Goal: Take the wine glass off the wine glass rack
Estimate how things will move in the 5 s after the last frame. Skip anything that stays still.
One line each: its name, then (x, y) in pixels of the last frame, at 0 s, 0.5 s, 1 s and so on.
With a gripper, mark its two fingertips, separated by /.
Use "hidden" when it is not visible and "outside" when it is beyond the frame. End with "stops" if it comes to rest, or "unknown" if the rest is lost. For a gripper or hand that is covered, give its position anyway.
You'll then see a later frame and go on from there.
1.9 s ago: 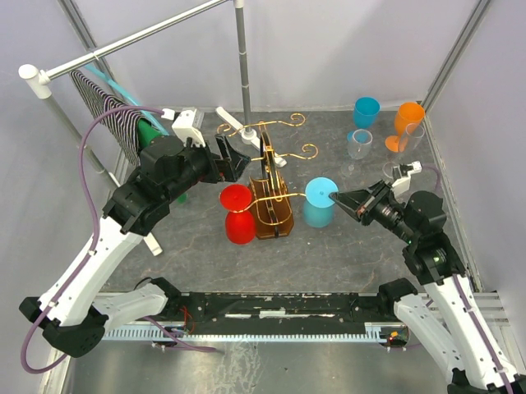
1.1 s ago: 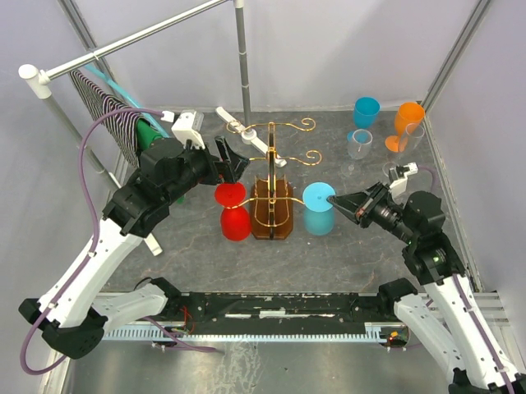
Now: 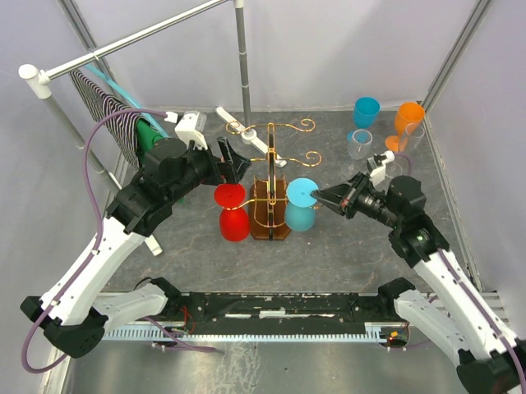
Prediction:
light blue wine glass: (301, 205) (344, 200) (387, 195) (438, 200) (446, 196) (441, 194) (438, 195) (438, 197) (440, 198) (435, 198) (419, 199)
robot's left gripper: (222, 160)/(249, 161) (220, 160)/(247, 161) (219, 161)/(246, 162) (217, 161)/(244, 163) (214, 160)/(242, 162) (213, 160)/(241, 162) (213, 160)/(241, 162) (213, 160)/(241, 163) (211, 161)/(239, 164) stops
robot's right gripper: (313, 193)/(313, 193) (328, 170)/(328, 170) (374, 184)/(374, 184) (412, 197)/(412, 197) (413, 197)/(413, 197) (407, 200)/(407, 200) (404, 201)/(404, 201) (401, 204)/(401, 204) (405, 204)/(405, 204) (408, 202)/(408, 202) (384, 203)/(384, 203)

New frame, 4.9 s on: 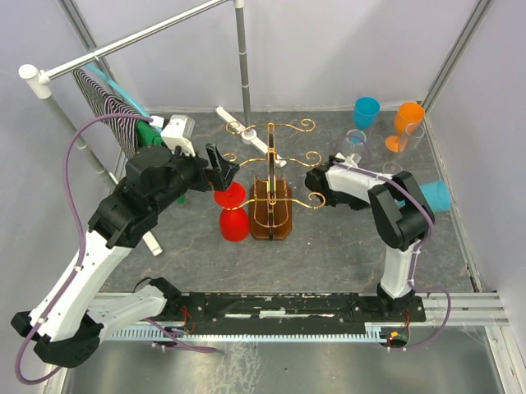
light blue wine glass: (421, 199) (405, 199) (397, 199) (393, 198) (391, 198) (384, 196) (376, 197) (376, 201) (376, 203) (376, 208) (376, 209)
robot's right gripper: (386, 202)/(386, 202) (375, 207)/(375, 207) (368, 207)/(368, 207) (364, 208)/(364, 208) (363, 209)/(363, 209) (359, 212)/(360, 211) (356, 219)/(359, 217) (357, 223)/(364, 218) (357, 228)/(366, 220) (347, 234)/(359, 228) (327, 248)/(342, 244)

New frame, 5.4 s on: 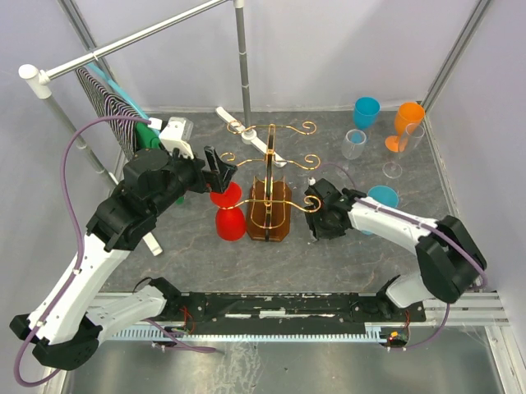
red wine glass: (228, 211) (228, 211) (228, 211) (229, 211) (226, 210) (210, 198) (207, 203) (205, 209) (209, 217) (223, 214) (219, 191)
gold wire rack with wooden base: (269, 186) (269, 186) (269, 186) (269, 186) (268, 186) (267, 187) (264, 189) (261, 191) stops
robot's left gripper: (206, 162)/(235, 166) (205, 163)/(234, 167) (198, 177)/(219, 177) (200, 187)/(220, 186) (218, 192)/(224, 192) (222, 186)/(222, 186) (213, 190)/(213, 190) (212, 197)/(212, 197) (203, 206)/(203, 206) (218, 202)/(218, 202) (203, 177)/(203, 177)
robot's right gripper: (314, 240)/(329, 237) (325, 221)/(337, 220) (331, 191)/(338, 189) (332, 196)/(339, 194) (341, 199)/(348, 197) (342, 199)/(349, 196) (344, 199)/(351, 197) (347, 199)/(354, 197) (348, 199)/(356, 197) (350, 199)/(358, 197) (345, 199)/(355, 196)

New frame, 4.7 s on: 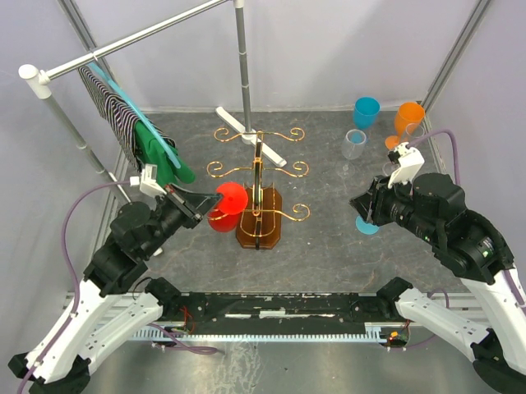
red wine glass: (227, 207) (214, 183) (225, 166) (258, 161) (273, 163) (278, 163) (322, 151) (392, 139) (424, 175) hidden hidden
robot's left gripper: (222, 193)/(222, 193) (195, 171)/(195, 171) (214, 164)/(214, 164) (260, 172)/(260, 172) (261, 182)/(261, 182) (264, 182)/(264, 183) (239, 155)/(250, 189) (222, 156)/(238, 186) (226, 161)/(243, 189) (228, 162)/(245, 189) (238, 161)/(255, 185)
robot's right gripper: (350, 199)/(358, 197) (341, 197)/(351, 195) (314, 191)/(329, 190) (278, 147)/(285, 171) (273, 129)/(270, 159) (270, 124)/(265, 150) (318, 107)/(316, 129) (407, 105)/(421, 124) (456, 143)/(479, 159) (459, 160)/(478, 179) (445, 176)/(465, 194)

